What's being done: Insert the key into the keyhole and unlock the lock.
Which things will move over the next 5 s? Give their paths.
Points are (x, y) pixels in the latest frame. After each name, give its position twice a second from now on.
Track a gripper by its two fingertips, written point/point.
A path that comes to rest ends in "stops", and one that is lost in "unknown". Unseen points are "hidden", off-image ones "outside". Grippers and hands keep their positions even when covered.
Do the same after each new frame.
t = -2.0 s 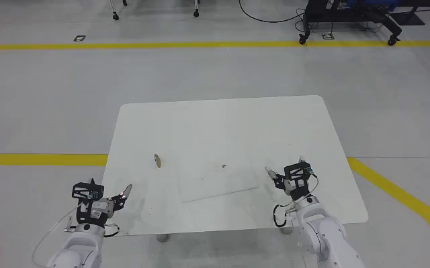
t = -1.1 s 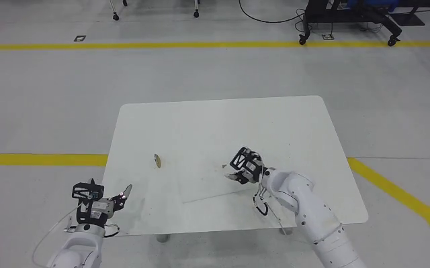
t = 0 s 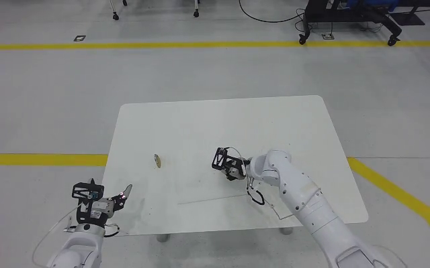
small metal key: hidden (229, 155) (239, 156) (232, 164) (227, 170) (213, 170) (200, 174) (196, 177) (195, 180) stops
robot's left gripper: (90, 181)/(133, 187) (90, 181)/(133, 187) (90, 181)/(133, 187) (128, 176)/(155, 196) (140, 177)/(158, 195) (184, 184)/(172, 190) (195, 182)/(193, 185) (192, 181)/(192, 181) (189, 179)/(184, 186) (192, 179)/(191, 183) (192, 181)/(192, 181)
robot's right gripper: (220, 170)/(221, 170) (228, 156)/(229, 156) (239, 157)/(239, 157) (231, 164)/(231, 163) (228, 170)/(228, 170) (213, 171)/(213, 171) (202, 173)/(202, 173) (197, 176)/(197, 176) (196, 179)/(196, 178) (194, 181)/(194, 180) (194, 182)/(194, 182)

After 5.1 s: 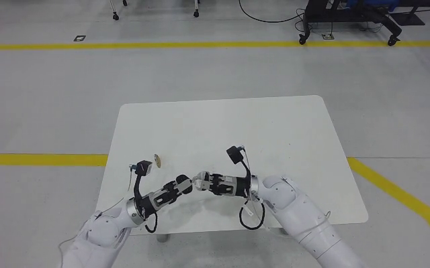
small metal key: (192, 181) (196, 188) (198, 189) (198, 188) (198, 188) (199, 188) (204, 182) (226, 163) (227, 161) (243, 152) (253, 149)
robot's left gripper: (192, 180)/(192, 180) (194, 188)/(194, 188) (196, 189)/(196, 189) (195, 185)/(195, 185) (196, 185)/(196, 185) (197, 186)/(197, 186) (192, 181)/(194, 184) (133, 169)/(139, 177) stops
robot's right gripper: (194, 183)/(195, 181) (201, 185)/(201, 181) (198, 186)/(198, 186) (198, 189)/(198, 188) (198, 189)/(198, 188) (198, 190)/(198, 188) (200, 184)/(200, 184) (228, 162)/(228, 162) (227, 162)/(227, 162) (248, 150)/(248, 150) (256, 149)/(256, 149)

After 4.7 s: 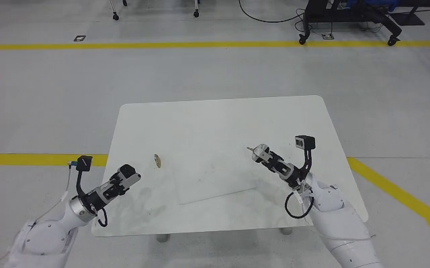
brass padlock: (157, 161) (157, 161) (157, 161) (157, 161) (158, 161) (158, 161) (159, 161) (165, 162) (170, 162) (166, 154) (163, 152)
robot's left gripper: (133, 169)/(138, 177) (132, 169)/(138, 176) (108, 150)/(142, 148) (124, 156)/(160, 152) (136, 158)/(162, 153) (144, 158)/(161, 155) (150, 155)/(162, 153) (158, 155)/(159, 155) (171, 156)/(171, 156) (168, 146)/(168, 146) (162, 149)/(162, 149)

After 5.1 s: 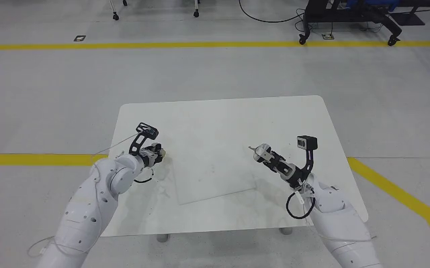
small metal key: (253, 149) (253, 149) (253, 149) (253, 149) (253, 149) (254, 144) (255, 132) (256, 120) (249, 115) (243, 110) (236, 111)
brass padlock: (162, 153) (163, 153) (163, 153) (165, 155) (173, 164) (181, 163) (189, 145) (198, 127) (205, 127) (213, 127) (215, 122)
robot's left gripper: (162, 149)/(163, 149) (158, 148)/(167, 152) (158, 148)/(168, 152) (163, 149)/(164, 150) (171, 140)/(171, 140) (174, 163)/(174, 163) (187, 146)/(187, 146) (194, 124)/(194, 124) (199, 129)/(199, 128) (212, 126)/(212, 126) (209, 117)/(209, 117)
robot's right gripper: (256, 149)/(256, 149) (256, 149)/(256, 149) (256, 149)/(256, 149) (256, 149)/(256, 149) (256, 149)/(256, 149) (256, 149)/(256, 149) (252, 131)/(252, 131) (259, 120)/(259, 120) (248, 120)/(248, 120) (243, 110)/(243, 111) (237, 110)/(237, 110)

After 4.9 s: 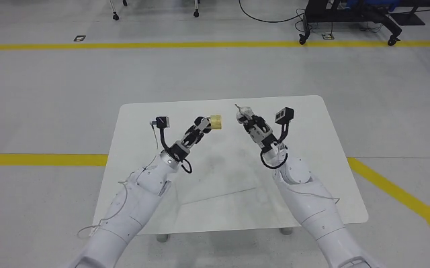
small metal key: (239, 108) (226, 122) (222, 124) (224, 122) (230, 116) (239, 109) (238, 108) (228, 111) (233, 110) (239, 109) (243, 109)
brass padlock: (214, 122) (219, 123) (221, 124) (222, 125) (222, 124) (223, 126) (224, 128) (224, 128) (222, 131) (219, 134) (217, 136)
robot's left gripper: (208, 119)/(208, 119) (215, 120)/(215, 120) (219, 122)/(219, 121) (219, 124)/(219, 124) (220, 126)/(220, 126) (219, 125)/(219, 125) (222, 129)/(222, 129) (222, 128)/(222, 128) (223, 128)/(223, 128) (221, 126)/(221, 126) (221, 130)/(221, 129)
robot's right gripper: (241, 107)/(241, 108) (229, 122)/(228, 122) (223, 126)/(223, 126) (227, 122)/(227, 121) (230, 118)/(230, 118) (247, 108)/(247, 108) (239, 107)/(239, 107) (231, 111)/(231, 111) (228, 115)/(228, 116) (233, 114)/(233, 114) (245, 109)/(245, 109)

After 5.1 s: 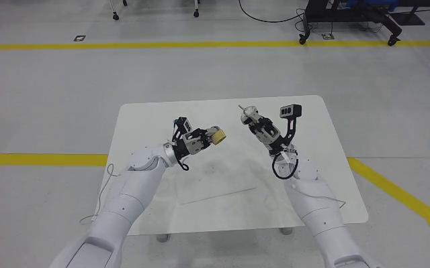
small metal key: (243, 109) (235, 111) (241, 117) (237, 133) (234, 141) (237, 142) (241, 148) (238, 155) stops
brass padlock: (217, 136) (217, 136) (217, 136) (218, 141) (220, 139) (220, 137) (223, 148) (223, 152) stops
robot's left gripper: (221, 130)/(221, 129) (221, 130)/(221, 129) (221, 130)/(221, 129) (226, 137)/(226, 136) (225, 135)/(225, 134) (225, 135)/(225, 135) (226, 150)/(226, 149) (224, 155)/(224, 154) stops
robot's right gripper: (245, 109)/(245, 109) (239, 111)/(238, 111) (245, 117)/(245, 117) (243, 128)/(244, 127) (233, 144)/(233, 143) (233, 144)/(233, 143) (244, 149)/(244, 149) (237, 156)/(237, 156) stops

